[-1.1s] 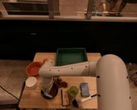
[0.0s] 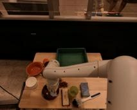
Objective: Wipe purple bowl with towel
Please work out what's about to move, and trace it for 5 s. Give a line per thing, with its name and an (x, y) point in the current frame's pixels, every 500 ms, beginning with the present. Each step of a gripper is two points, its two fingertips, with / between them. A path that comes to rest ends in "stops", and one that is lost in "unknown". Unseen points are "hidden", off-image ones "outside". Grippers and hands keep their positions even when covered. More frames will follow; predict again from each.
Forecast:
small light blue towel: (53, 93) (50, 92) (47, 95) (51, 97) (54, 95) (51, 92) (47, 93) (50, 95) (54, 95) (56, 92) (51, 91)
robot's right gripper: (53, 93)/(52, 93) (49, 90)/(48, 90) (44, 94)/(43, 94) (50, 98)/(49, 97) (54, 94)/(53, 93) (50, 90)/(49, 89) (45, 92)/(44, 92) (48, 96)/(47, 95) (54, 95)/(53, 95) (56, 91)/(55, 91) (50, 90)/(49, 90)

